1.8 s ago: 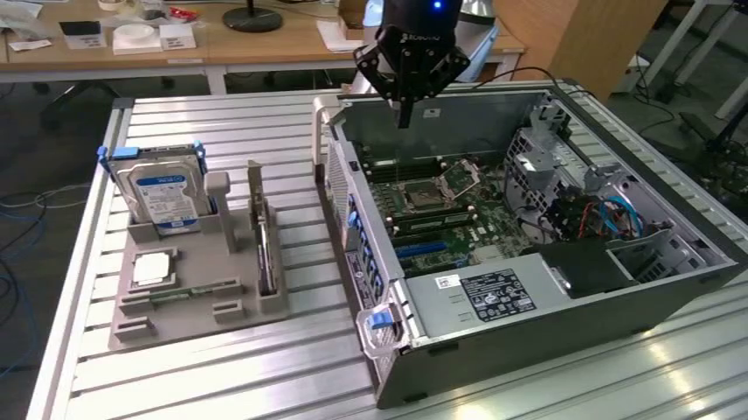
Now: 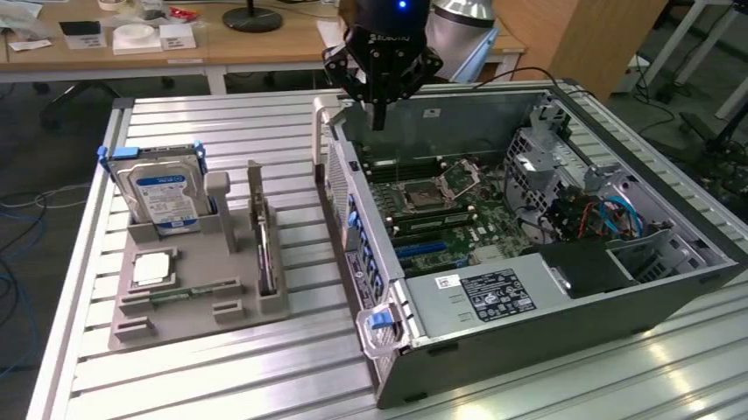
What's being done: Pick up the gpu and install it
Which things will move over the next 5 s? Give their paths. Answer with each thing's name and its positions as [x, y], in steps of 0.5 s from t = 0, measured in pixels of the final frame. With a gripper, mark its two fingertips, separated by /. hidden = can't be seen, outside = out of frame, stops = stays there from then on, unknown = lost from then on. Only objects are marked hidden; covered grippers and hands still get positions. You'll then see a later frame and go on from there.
gripper: [375, 126]/[374, 126] [369, 127]/[369, 127] [364, 127]/[364, 127] [359, 128]/[359, 128] [354, 128]/[354, 128] [349, 129]/[349, 129] [344, 129]/[344, 129] [340, 130]/[339, 130] [334, 130]/[334, 130] [329, 131]/[329, 131] [325, 131]/[324, 131]

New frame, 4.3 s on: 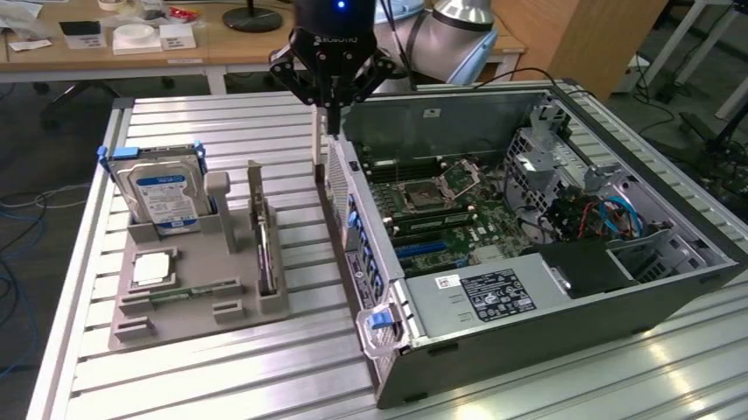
gripper: [331, 131]/[331, 131] [327, 131]/[326, 131] [322, 132]/[322, 132] [317, 132]/[317, 132] [312, 133]/[312, 133] [303, 134]/[303, 134] [292, 135]/[291, 135] [286, 136]/[286, 136] [277, 137]/[276, 137] [265, 139]/[264, 139] [252, 141]/[252, 141]

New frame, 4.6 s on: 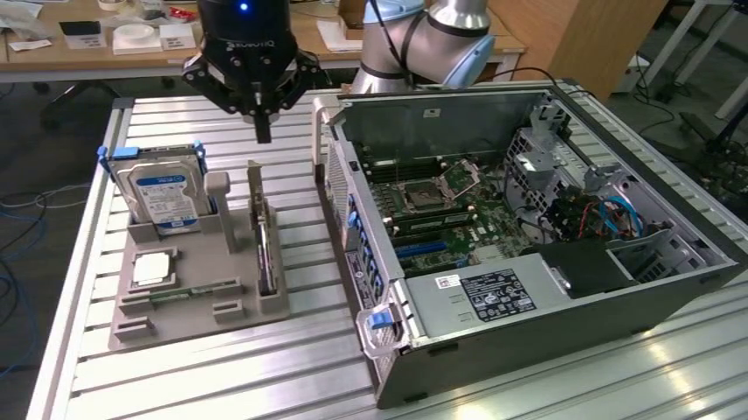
gripper: [263, 139]/[262, 139] [250, 141]/[249, 141] [240, 142]/[240, 142] [240, 142]/[240, 142] [240, 142]/[240, 142] [243, 142]/[238, 143] [252, 141]/[228, 143] [260, 139]/[219, 143] [263, 140]/[216, 146] [263, 144]/[217, 150] [263, 148]/[217, 153]

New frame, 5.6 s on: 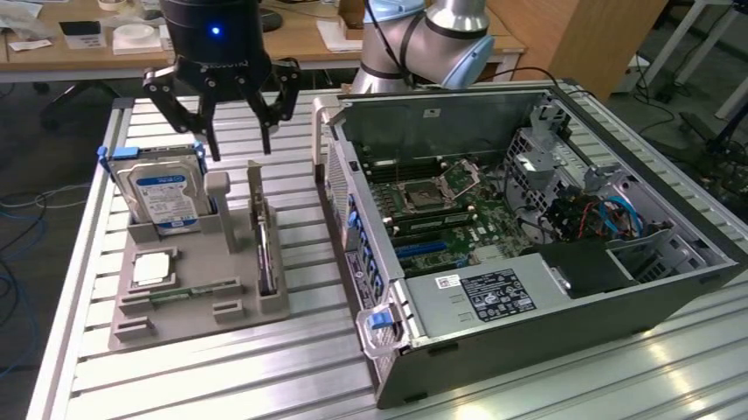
gripper: [264, 151]/[218, 157] [265, 155]/[219, 162] [265, 160]/[220, 166] [265, 163]/[221, 170] [266, 167]/[222, 174] [267, 171]/[223, 177] [268, 174]/[223, 179] [268, 177]/[224, 183] [268, 182]/[225, 187] [269, 186]/[226, 191] [270, 192]/[227, 197]

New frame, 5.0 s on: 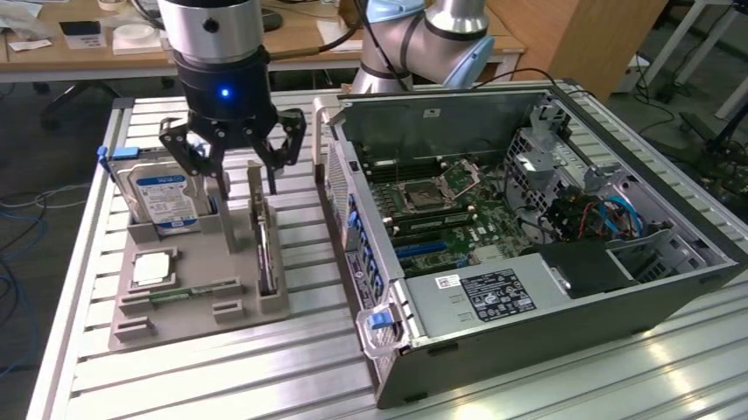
gripper: [270, 192]/[227, 197] [271, 198]/[228, 203] [273, 201]/[231, 207] [275, 205]/[233, 211] [277, 210]/[235, 215] [278, 213]/[237, 218] [279, 217]/[239, 222] [280, 221]/[240, 226] [281, 224]/[241, 229] [281, 228]/[242, 233] [282, 233]/[243, 238]

